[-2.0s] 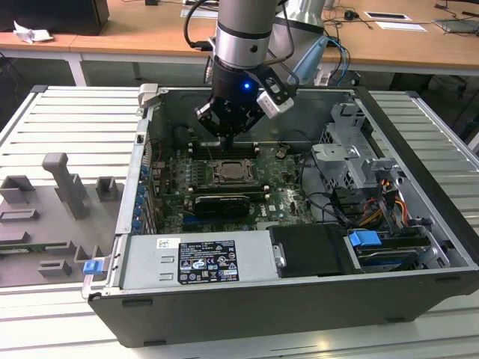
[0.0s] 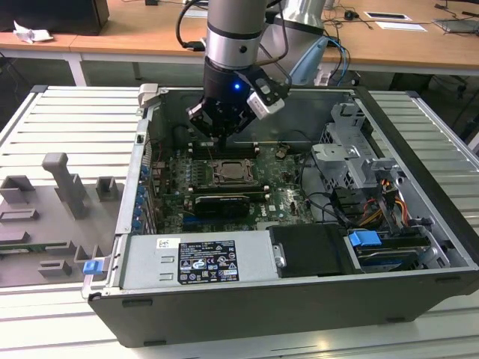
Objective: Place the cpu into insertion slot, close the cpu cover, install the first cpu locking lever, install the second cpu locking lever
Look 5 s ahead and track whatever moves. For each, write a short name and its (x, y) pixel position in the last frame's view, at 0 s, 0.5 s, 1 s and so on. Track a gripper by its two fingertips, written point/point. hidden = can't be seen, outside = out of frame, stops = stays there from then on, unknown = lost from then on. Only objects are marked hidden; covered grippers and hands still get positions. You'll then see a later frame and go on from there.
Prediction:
gripper: (220, 153)/(220, 153) (217, 153)/(216, 153) (200, 153)/(200, 153) (197, 153)/(197, 153) (197, 150)/(197, 150) (197, 149)/(197, 149) (196, 149)/(196, 149) (195, 149)/(195, 149) (194, 149)/(194, 149) (195, 146)/(195, 147) (198, 144)/(198, 144)

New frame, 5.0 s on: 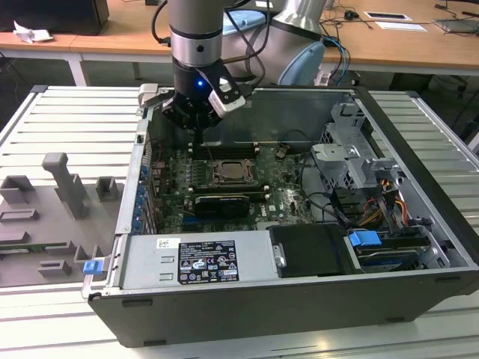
metal cpu locking lever: (210, 152) (210, 151) (210, 151) (212, 150) (217, 150) (228, 153) stops
gripper: (198, 144)/(198, 144) (201, 144)/(201, 144) (203, 144)/(203, 144) (207, 144)/(207, 144) (210, 144)/(210, 144) (214, 144)/(214, 144) (220, 144)/(219, 144) (228, 144)/(228, 144) (229, 147)/(229, 147) stops

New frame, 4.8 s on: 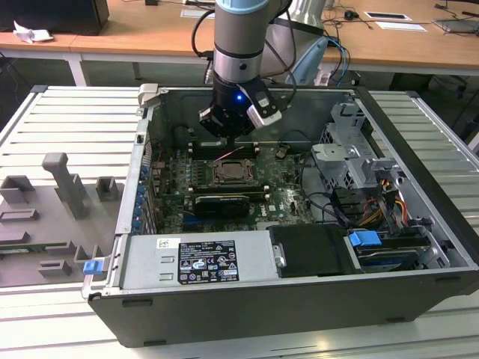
gripper: (229, 151)/(229, 151) (230, 151)/(230, 151) (231, 151)/(231, 151) (232, 151)/(232, 151) (235, 152)/(235, 152) (238, 153)/(238, 153) (238, 156)/(238, 156) (239, 158)/(239, 158) (239, 160)/(239, 160) stops

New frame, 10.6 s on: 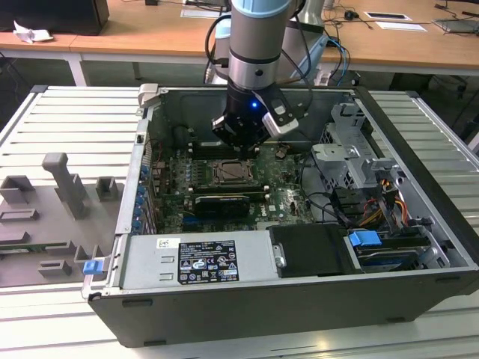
gripper: (243, 160)/(242, 160) (243, 161)/(243, 161) (243, 163)/(243, 163) (244, 165)/(243, 165) (244, 166)/(244, 166) (244, 166)/(244, 166) (244, 170)/(244, 170) (245, 175)/(244, 175) (244, 176)/(243, 176) (234, 178)/(234, 178) (227, 182)/(226, 182)

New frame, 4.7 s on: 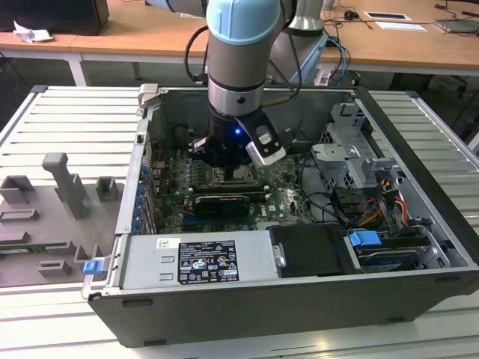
gripper: (229, 180)/(229, 180) (226, 184)/(226, 184) (226, 184)/(226, 184) (224, 183)/(224, 183) (222, 182)/(221, 182) (221, 182)/(221, 182) (221, 182)/(221, 182) (221, 182)/(221, 182) (218, 182)/(218, 182) (217, 185)/(216, 185) (214, 187)/(214, 187)

